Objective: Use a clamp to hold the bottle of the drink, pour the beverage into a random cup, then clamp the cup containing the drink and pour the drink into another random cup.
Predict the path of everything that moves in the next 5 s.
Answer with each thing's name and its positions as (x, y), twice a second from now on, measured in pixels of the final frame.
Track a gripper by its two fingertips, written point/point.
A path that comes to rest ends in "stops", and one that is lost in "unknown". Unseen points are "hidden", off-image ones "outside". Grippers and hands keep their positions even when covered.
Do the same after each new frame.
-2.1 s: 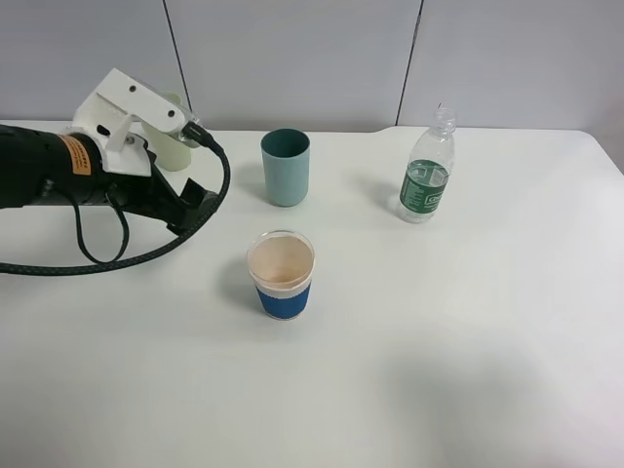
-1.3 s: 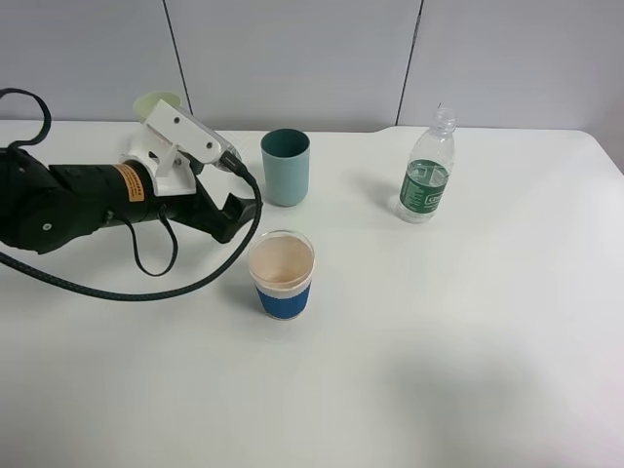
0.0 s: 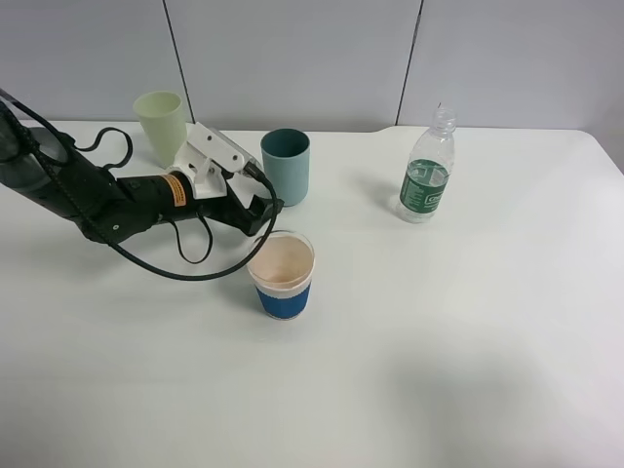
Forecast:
teal cup: (286, 168) (286, 168) (286, 168) (286, 168) (286, 168) (286, 168) (282, 166) (268, 159) (254, 151) (217, 153) (170, 159)
black gripper: (283, 202)/(253, 161) (293, 198)/(262, 158) (298, 193)/(266, 154) (304, 187)/(271, 150) (309, 182)/(276, 146) (315, 182)/(280, 146) (315, 179)/(279, 146) (299, 170)/(261, 144) (283, 162)/(244, 142) (247, 163)/(202, 148) (202, 170)/(147, 157)

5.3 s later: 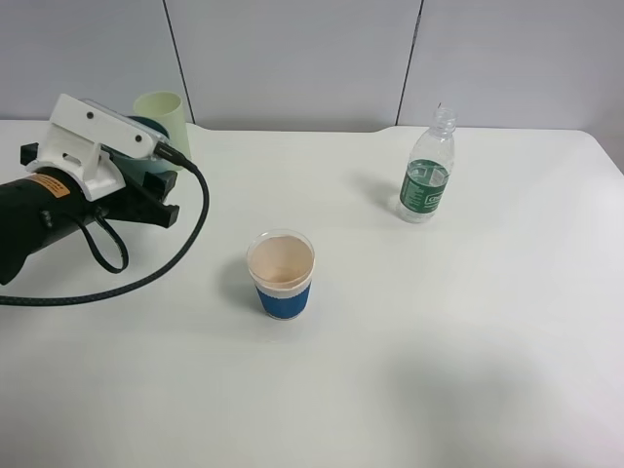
teal cup: (143, 163) (173, 171) (203, 179) (219, 180) (226, 176) (230, 173) (231, 170) (232, 164) (233, 161) (238, 156) (247, 151)
black gripper: (176, 174)/(117, 163) (200, 187)/(151, 159) (223, 201)/(184, 155) (233, 206)/(205, 149) (234, 204)/(216, 143) (233, 202)/(222, 138) (230, 200)/(225, 134) (227, 194)/(230, 128) (223, 189)/(233, 123) (220, 183)/(243, 118) (223, 171)/(261, 109)

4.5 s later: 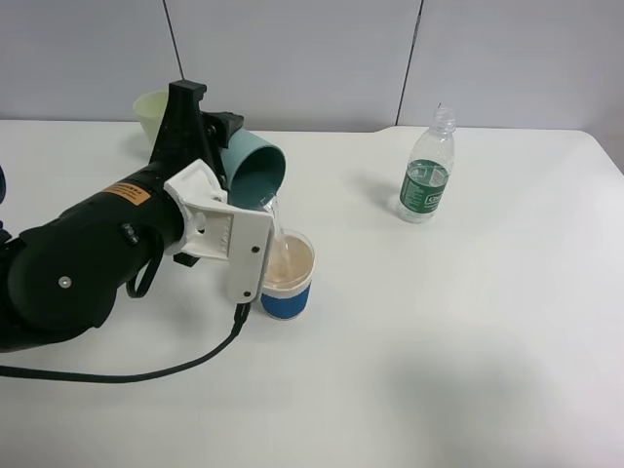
teal cup: (238, 156) (248, 151) (252, 146) (251, 145) (249, 147) (213, 137) (163, 127) (167, 160) (180, 200) (182, 208) (182, 213)
black gripper: (220, 182)/(244, 118) (224, 170)/(262, 109) (224, 159)/(276, 106) (237, 160)/(267, 107) (258, 171)/(243, 110) (243, 158)/(196, 120) (199, 137)/(137, 116) (200, 168)/(143, 146) (212, 208)/(162, 182) (213, 217)/(164, 190) (220, 223)/(160, 188)

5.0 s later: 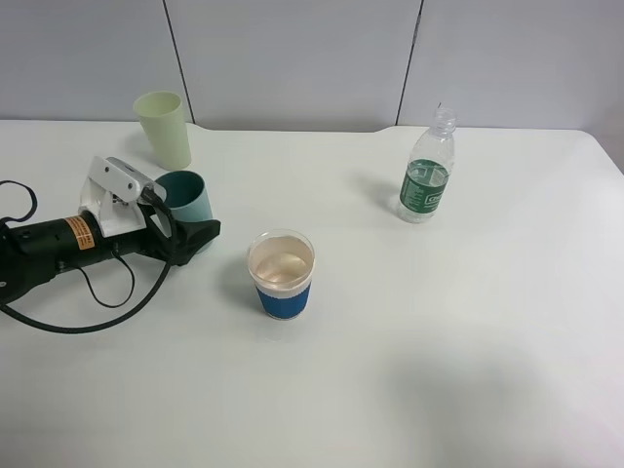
black gripper: (220, 223)/(160, 188) (202, 211)/(146, 173) (146, 168)/(73, 127) (51, 95)/(0, 54) outside outside outside outside outside outside outside

